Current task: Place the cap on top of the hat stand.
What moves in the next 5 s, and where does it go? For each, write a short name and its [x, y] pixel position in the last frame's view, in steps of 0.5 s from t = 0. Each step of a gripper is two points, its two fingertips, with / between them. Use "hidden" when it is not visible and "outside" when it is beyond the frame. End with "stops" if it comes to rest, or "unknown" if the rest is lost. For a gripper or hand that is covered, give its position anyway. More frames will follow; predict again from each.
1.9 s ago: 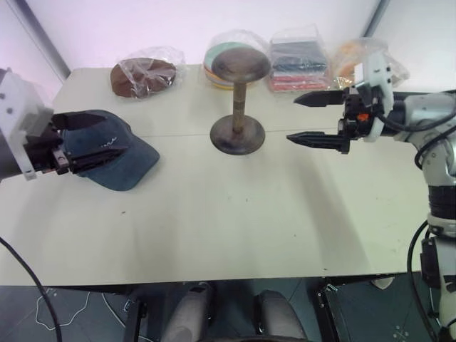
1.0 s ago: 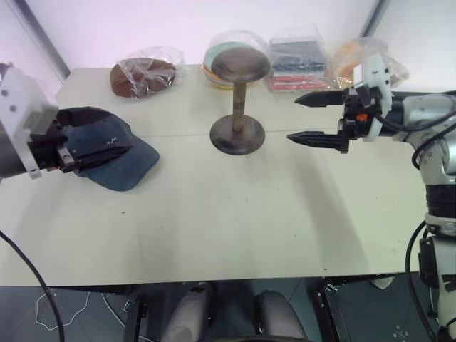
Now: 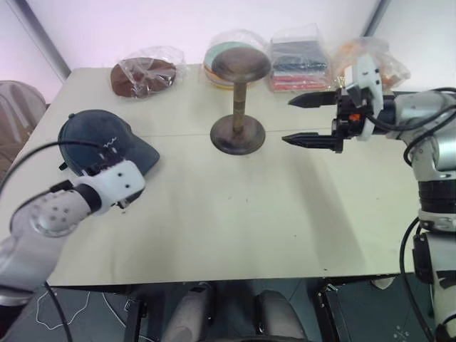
left gripper: [114, 148]/[127, 173] [129, 167]/[133, 187] [128, 163]/[133, 187] [119, 170]/[126, 191] [115, 169]/[124, 186] [116, 171]/[125, 184] [117, 174]/[123, 180] [118, 175]/[123, 179] [118, 176]/[123, 181] [107, 155]/[117, 175] [111, 156]/[120, 178]

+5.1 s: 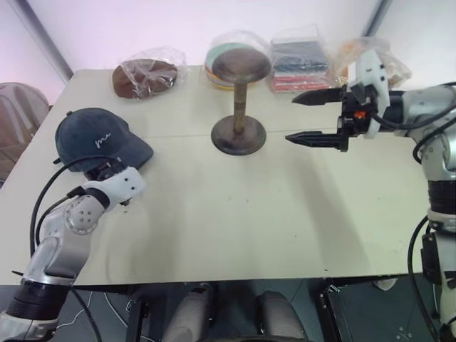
dark blue baseball cap: [100, 144] [99, 144] [98, 143] [99, 144] [97, 142] [98, 140] [99, 135] [116, 98] [148, 27] [204, 1] [248, 26]
left gripper: [113, 158]/[120, 180] [109, 157]/[117, 178] [106, 158]/[115, 178] [107, 160]/[117, 179] [110, 163]/[116, 171] [107, 163]/[112, 168] [106, 157]/[110, 161] [116, 124]/[121, 128] [141, 65]/[148, 70] [186, 38]/[192, 46] [222, 66]/[227, 73]
right gripper: [291, 101]/[285, 137] [291, 101]/[285, 137] [291, 100]/[286, 137] [292, 100]/[286, 137] [294, 100]/[287, 137] [294, 100]/[288, 136] [294, 99]/[288, 136] [295, 97]/[288, 134] [299, 90]/[289, 127] [309, 79]/[294, 116] [321, 82]/[301, 117]

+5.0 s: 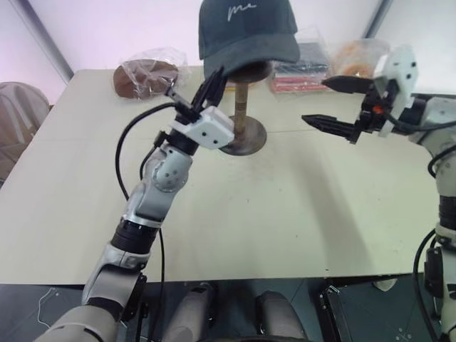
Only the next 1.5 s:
dark blue baseball cap: [248, 26] [242, 58] [244, 77] [246, 95]
left gripper: [222, 66]/[227, 73] [219, 95]/[224, 101] [219, 115]/[226, 125] [219, 136]/[228, 148]
right gripper: [321, 82]/[301, 117] [336, 89]/[317, 118] [330, 97]/[312, 126] [325, 106]/[307, 134]

